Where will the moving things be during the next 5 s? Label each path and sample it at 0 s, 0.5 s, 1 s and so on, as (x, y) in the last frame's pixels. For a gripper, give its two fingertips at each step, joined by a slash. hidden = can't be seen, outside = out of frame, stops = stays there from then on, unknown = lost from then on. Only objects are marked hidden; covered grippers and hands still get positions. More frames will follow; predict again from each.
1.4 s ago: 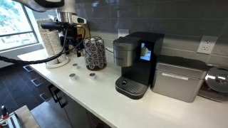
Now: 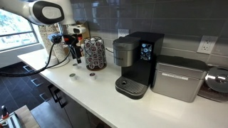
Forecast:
gripper: (80, 63)/(75, 59) (81, 67)/(79, 62) (82, 67)/(79, 62) (78, 68)/(75, 63) (75, 69)/(72, 64) (72, 71)/(69, 66) (67, 75)/(64, 69) (69, 77)/(66, 71) (72, 78)/(69, 72) (73, 78)/(71, 74) (74, 78)/(72, 75)

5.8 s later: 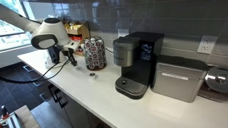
green-lidded coffee pod: (76, 66) (77, 61) (79, 55) (81, 52) (83, 48) (84, 47) (86, 46) (89, 47) (90, 48) (91, 48) (92, 49)
gripper: (75, 66)/(73, 62) (75, 65)/(73, 61) (79, 58)/(77, 53) (81, 54)/(80, 49) (83, 52)/(82, 46) (84, 51)/(84, 45) (86, 51)/(86, 45) (90, 51)/(90, 45) (90, 52)/(90, 46) (91, 52)/(92, 46) (92, 52)/(92, 46)

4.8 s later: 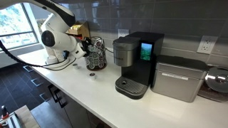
green-lidded coffee pod: (92, 48) (92, 50) (93, 51) (91, 50) (87, 47) (84, 46) (83, 45) (84, 46) (86, 46) stops
gripper: (92, 52)/(92, 46) (92, 53)/(93, 46) (94, 55)/(94, 49) (93, 53)/(92, 47) (88, 52)/(86, 45) (84, 49)/(82, 42) (84, 49)/(82, 43) (85, 50)/(83, 43) (86, 49)/(84, 43) stops

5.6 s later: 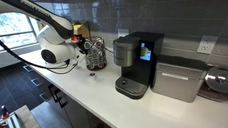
gripper: (88, 49)/(86, 42) (88, 51)/(86, 40) (89, 48)/(86, 37) (88, 49)/(86, 38) (90, 52)/(87, 41) (91, 58)/(89, 48) (89, 70)/(87, 60) (89, 71)/(87, 62) (91, 71)/(88, 63) (93, 76)/(89, 69) (96, 78)/(90, 72)

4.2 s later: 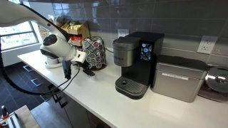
gripper: (92, 73)/(89, 65) (95, 77)/(89, 70) (96, 77)/(90, 72) (96, 76)/(89, 71) (94, 73)/(87, 69) (93, 72)/(86, 68) (92, 72)/(85, 68) (92, 74)/(86, 70) (94, 76)/(87, 71) (95, 76)/(88, 71) (95, 77)/(90, 73)

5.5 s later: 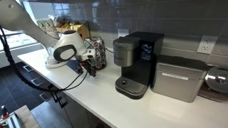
red-lidded coffee pod: (93, 76) (93, 71) (92, 65) (91, 61) (90, 59) (91, 58) (91, 58) (90, 58) (91, 58) hidden hidden
gripper: (94, 76)/(91, 74) (95, 72)/(91, 69) (93, 64)/(89, 61) (92, 61)/(88, 57) (93, 57)/(89, 53) (93, 57)/(88, 53) (91, 58)/(86, 54) (90, 59)/(85, 56) (90, 58)/(85, 54) (91, 56)/(86, 52) (92, 56)/(88, 52)

